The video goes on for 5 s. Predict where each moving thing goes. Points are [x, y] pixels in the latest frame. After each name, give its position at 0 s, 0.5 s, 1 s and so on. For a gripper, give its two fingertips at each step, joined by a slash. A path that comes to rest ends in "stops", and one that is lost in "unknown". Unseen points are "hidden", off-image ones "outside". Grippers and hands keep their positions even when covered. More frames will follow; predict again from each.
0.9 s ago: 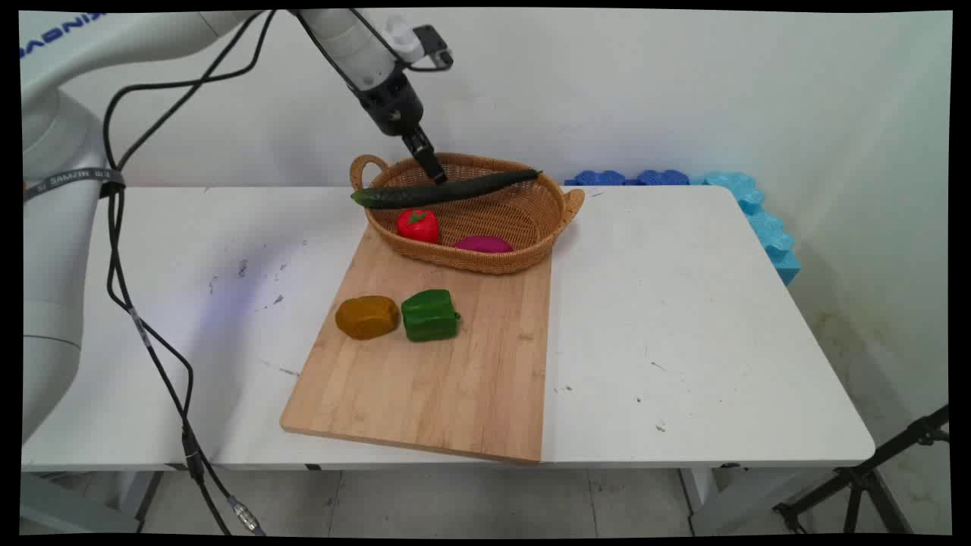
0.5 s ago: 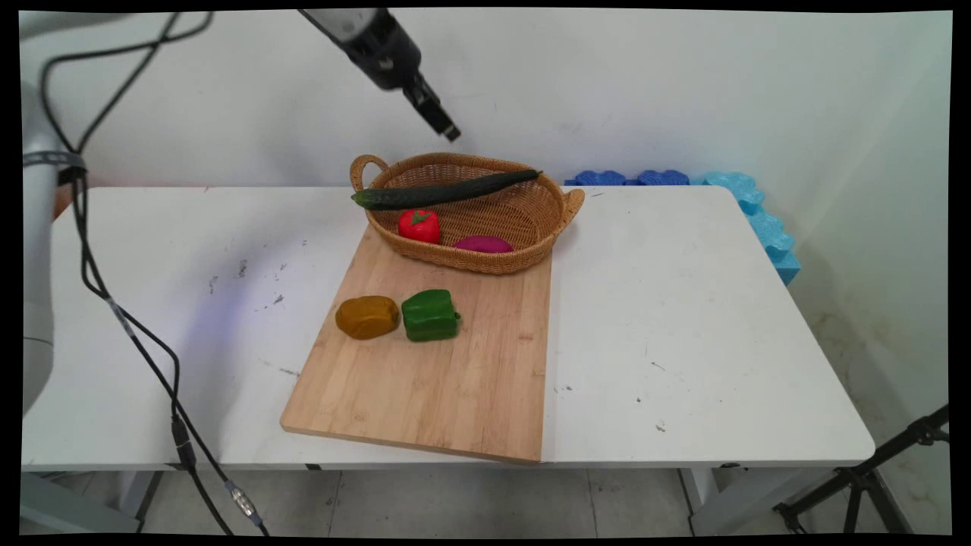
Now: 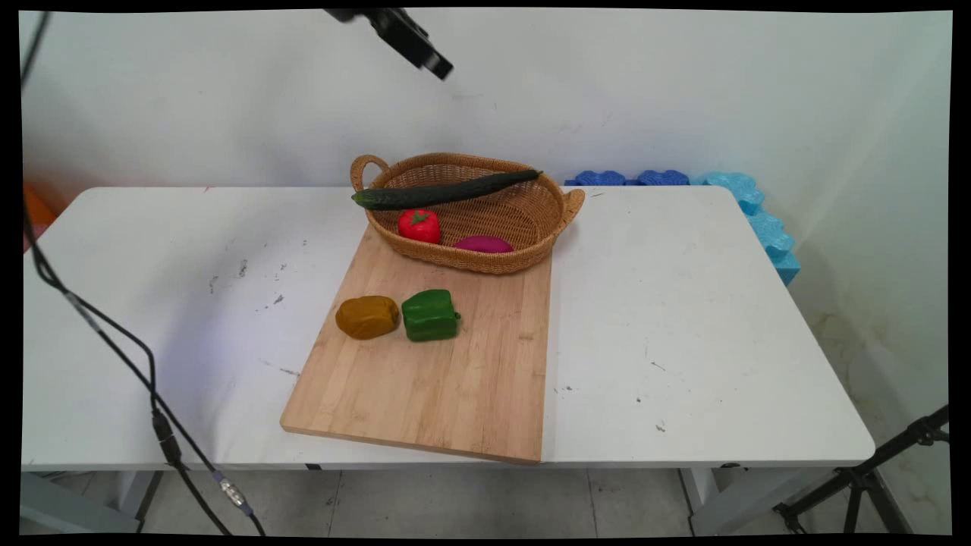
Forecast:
black robot gripper: [448, 73]/[440, 67] [394, 30]/[386, 21] [312, 96]/[316, 70] [229, 169]/[244, 126] [216, 223]/[231, 172] [266, 259]/[270, 211] [316, 295]/[308, 249] [353, 317]/[341, 271] [367, 330]/[359, 286] [372, 332]/[365, 296] [371, 311]/[365, 282]

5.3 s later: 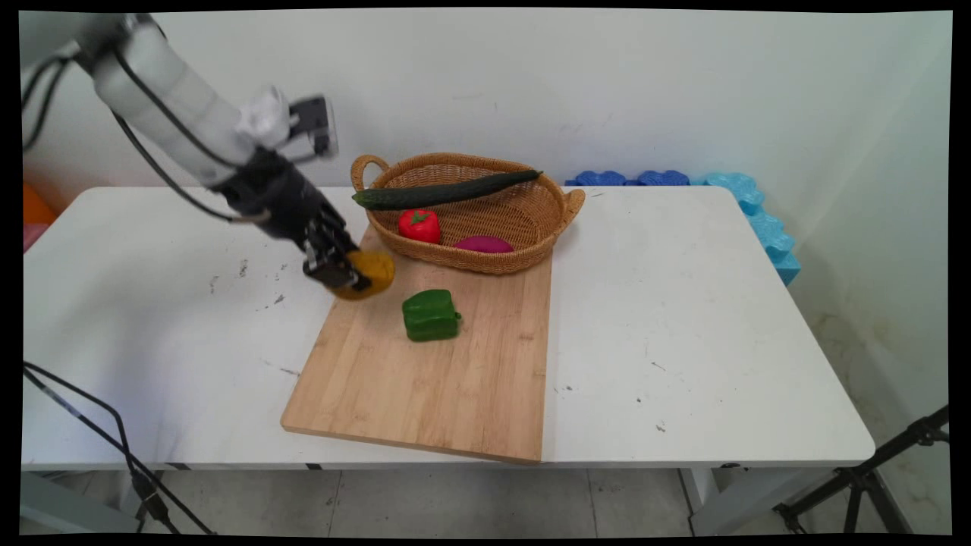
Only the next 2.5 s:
yellow-brown bell pepper: [361, 275] [393, 191] [434, 170] [472, 184] [490, 203] [498, 221]
black robot gripper: [367, 285]/[361, 256] [403, 199]/[396, 175] [445, 176]/[437, 159] [482, 192]/[475, 175] [500, 205]/[493, 188] [507, 211]/[499, 194]

